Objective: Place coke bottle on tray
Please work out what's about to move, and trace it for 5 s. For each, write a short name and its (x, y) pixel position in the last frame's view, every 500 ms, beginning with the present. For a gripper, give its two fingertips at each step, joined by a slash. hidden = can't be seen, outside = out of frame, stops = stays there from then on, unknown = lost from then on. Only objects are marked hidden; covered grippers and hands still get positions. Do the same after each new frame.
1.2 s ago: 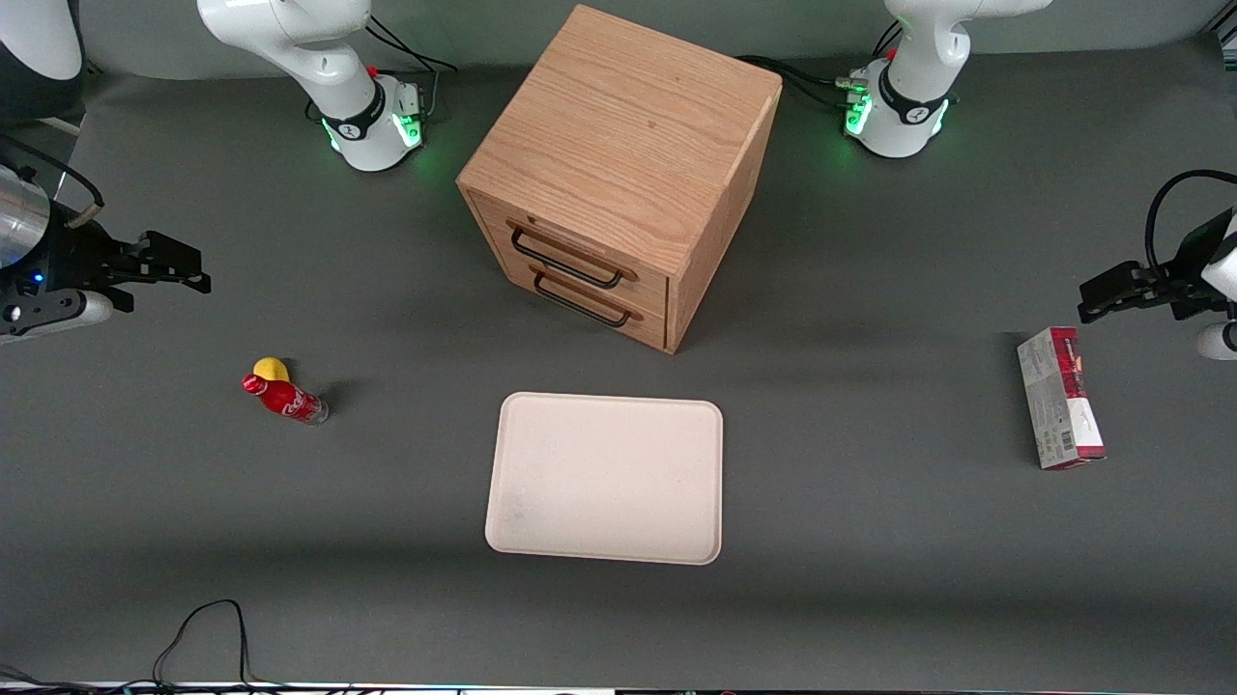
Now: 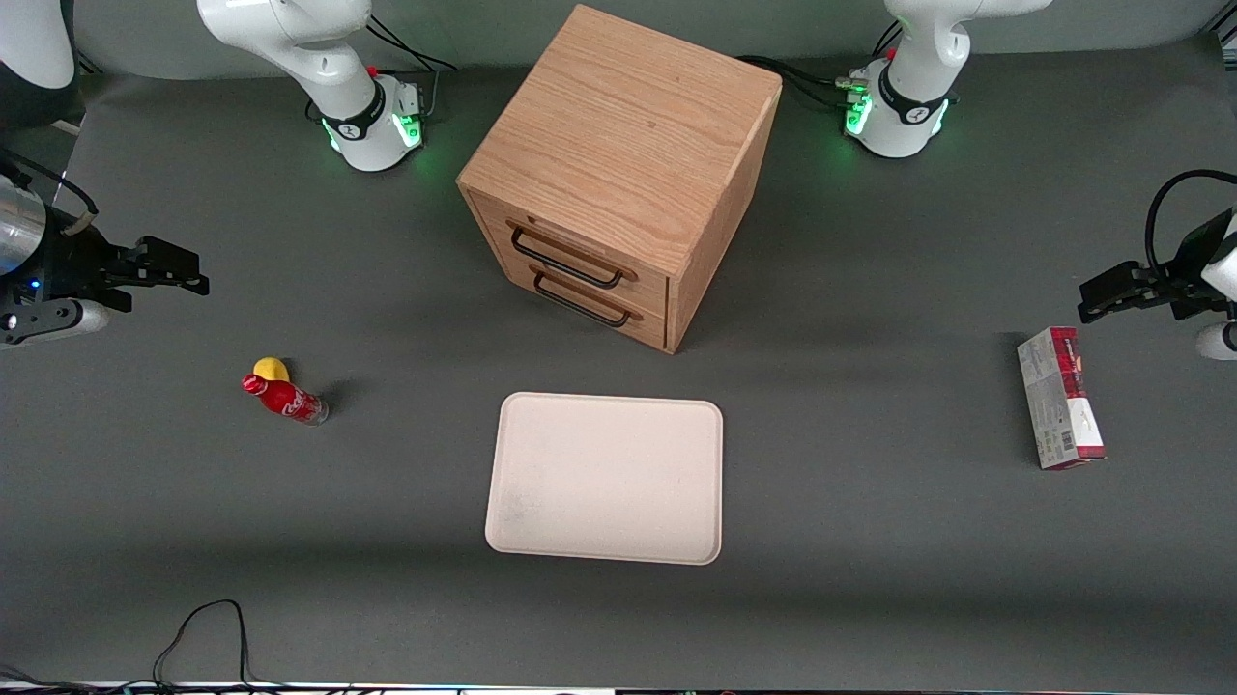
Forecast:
red coke bottle: (286, 400) (286, 400) (286, 400) (286, 400) (286, 400) (286, 400) (286, 400) (286, 400) (280, 392) (238, 356) (216, 332)
gripper: (134, 304)/(205, 289) (126, 301)/(195, 286) (91, 308)/(161, 296) (145, 366)/(209, 356) (210, 387)/(266, 379) (218, 390)/(274, 382) (223, 391)/(277, 383) (245, 391)/(267, 387) (249, 388)/(267, 386) (175, 343)/(197, 340) (131, 314)/(155, 312)

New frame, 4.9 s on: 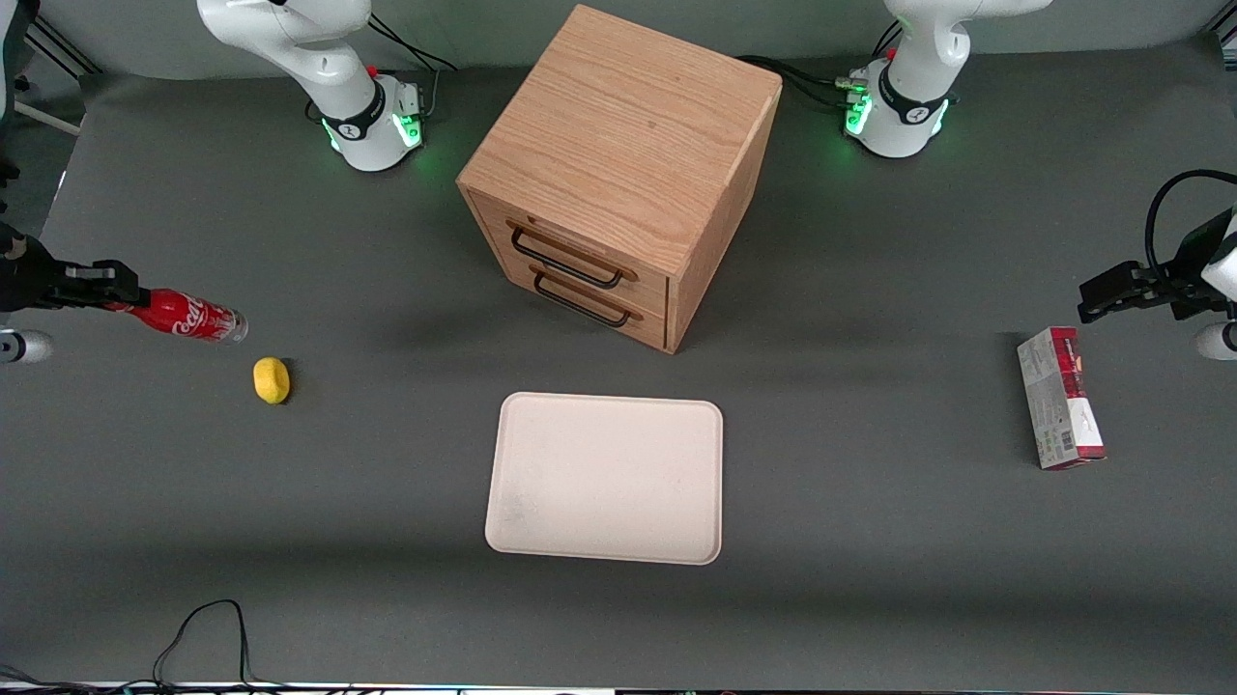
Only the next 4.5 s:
red coke bottle: (184, 315) (312, 383) (433, 471) (491, 511) (499, 518) (503, 518) stops
gripper: (124, 303)/(148, 301) (265, 371)/(288, 375) (422, 473)/(439, 484) (464, 497)/(479, 509) (473, 498)/(488, 511) (479, 495)/(493, 508) (472, 485)/(504, 515) (465, 479)/(507, 519) (402, 440)/(454, 476) (241, 379)/(308, 383)

